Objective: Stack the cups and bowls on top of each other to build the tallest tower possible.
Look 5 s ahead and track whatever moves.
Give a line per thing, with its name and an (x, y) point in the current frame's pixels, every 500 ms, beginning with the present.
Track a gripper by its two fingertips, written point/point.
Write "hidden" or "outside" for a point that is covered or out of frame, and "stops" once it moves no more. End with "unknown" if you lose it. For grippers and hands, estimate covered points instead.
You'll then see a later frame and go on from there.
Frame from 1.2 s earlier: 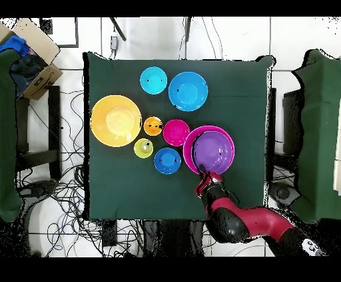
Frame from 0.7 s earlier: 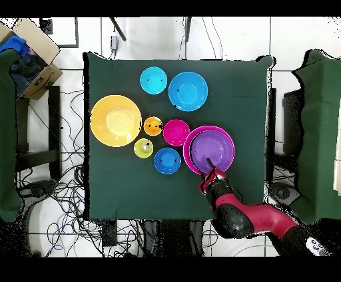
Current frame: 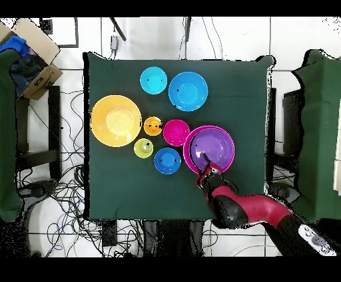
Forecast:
purple bowl: (213, 150) (210, 136) (214, 130) (220, 128) (222, 127) (228, 130) (235, 146) (235, 153) stops
large pink bowl: (209, 151) (207, 139) (210, 134) (215, 132) (218, 130) (220, 131) (231, 143) (233, 152) stops
green bowl: hidden hidden hidden hidden hidden hidden (232, 147) (232, 154) stops
gripper: (197, 164)/(202, 156) (197, 150)/(200, 142) (203, 146)/(205, 137) (209, 144)/(212, 136) (211, 142)/(214, 135) (216, 149)/(220, 141) (225, 165)/(228, 161) (222, 171)/(224, 169) (220, 173)/(225, 168) (218, 173)/(224, 165) (219, 169)/(226, 162)

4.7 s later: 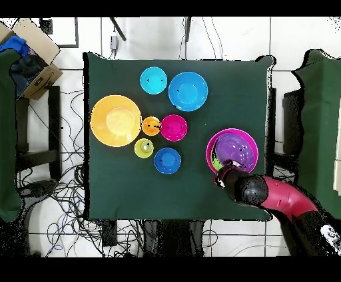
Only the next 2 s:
purple bowl: (234, 152) (236, 152) (232, 151) (238, 151) (241, 151)
gripper: (218, 171)/(225, 163) (218, 171)/(225, 163) (211, 169)/(217, 161) (215, 161)/(219, 153) (224, 161)/(228, 154)

